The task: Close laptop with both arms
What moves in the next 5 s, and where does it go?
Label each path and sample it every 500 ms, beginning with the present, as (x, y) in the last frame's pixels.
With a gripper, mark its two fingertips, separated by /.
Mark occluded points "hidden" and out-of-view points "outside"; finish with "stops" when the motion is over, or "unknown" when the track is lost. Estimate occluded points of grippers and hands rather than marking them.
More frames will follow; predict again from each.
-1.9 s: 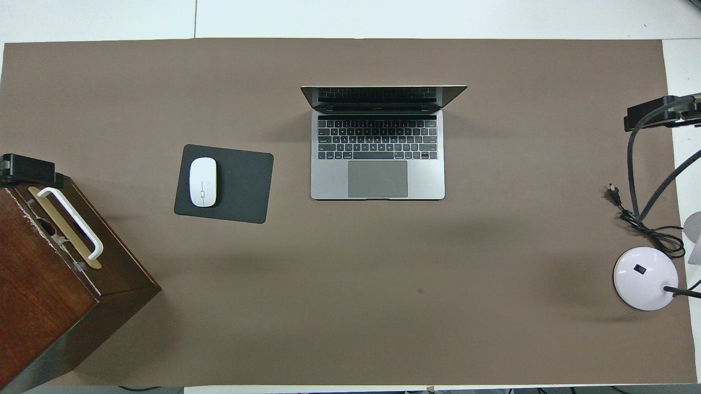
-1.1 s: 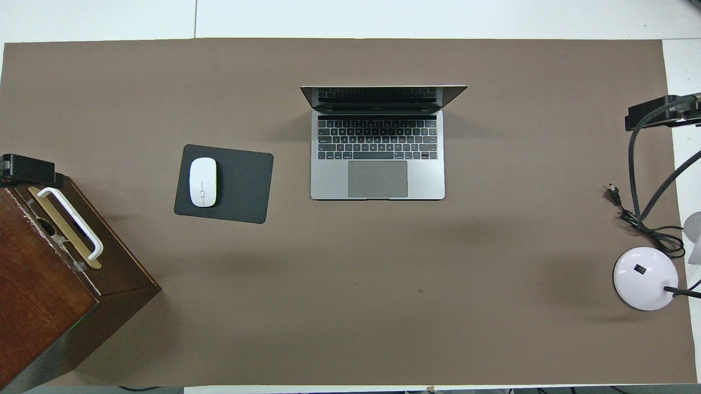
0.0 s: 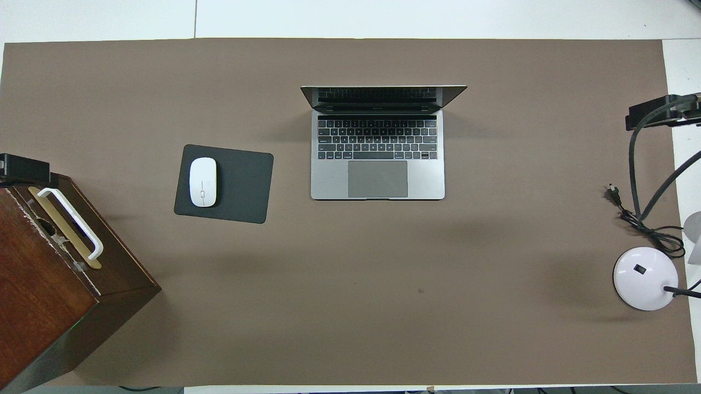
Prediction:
robot's left gripper: (50, 180)/outside (47, 180)/(16, 184) (35, 186)/(34, 186) (51, 178)/(50, 178) (122, 180)/(122, 180) (184, 186)/(184, 186) (277, 185)/(277, 185) (311, 189)/(310, 189) (319, 186)/(319, 186) stops
robot's right gripper: (697, 118)/(632, 122) (697, 118)/(631, 123) (696, 118)/(631, 122) outside/(636, 111) (678, 72)/(615, 72) (575, 23)/(535, 24) (490, 37)/(489, 37) (451, 56)/(450, 56) (413, 70)/(412, 70) stops

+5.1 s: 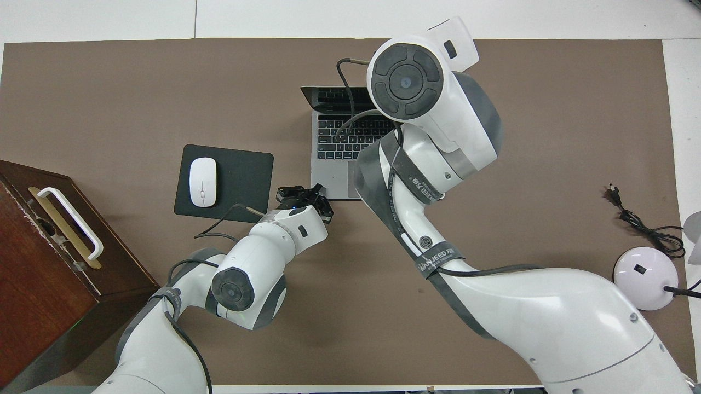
robot's right gripper: (411, 66)/(410, 66) (410, 87)/(409, 86) (414, 112)/(413, 112) (422, 130)/(421, 130) (412, 144)/(411, 144) (408, 151)/(407, 151) (406, 151)/(406, 151) (406, 151)/(406, 151) (406, 151)/(406, 151) (429, 141)/(429, 141) (510, 104)/(510, 104)

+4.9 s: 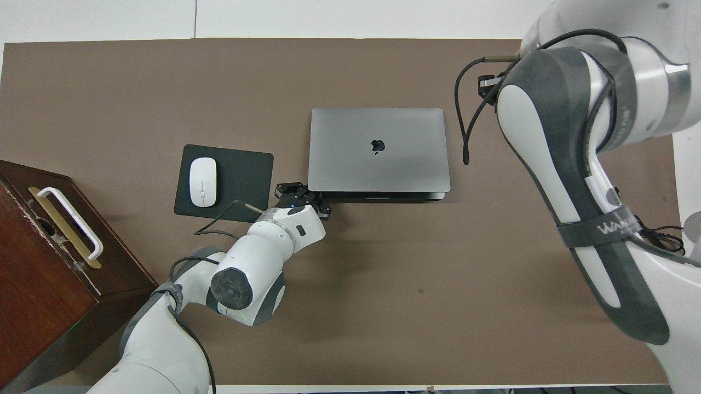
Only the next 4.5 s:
robot's left gripper: (317, 182)/(317, 182) (301, 184)/(301, 184) (279, 185)/(279, 185) (233, 164)/(225, 162) (156, 151)/(107, 148) (74, 157)/(15, 157) (66, 167)/(6, 170) stops
robot's right gripper: (501, 106)/(501, 106) (615, 85)/(582, 93) (687, 66)/(620, 88) (697, 83)/(631, 102) (670, 147)/(606, 151) (676, 147)/(612, 152) (678, 149)/(614, 153) stops

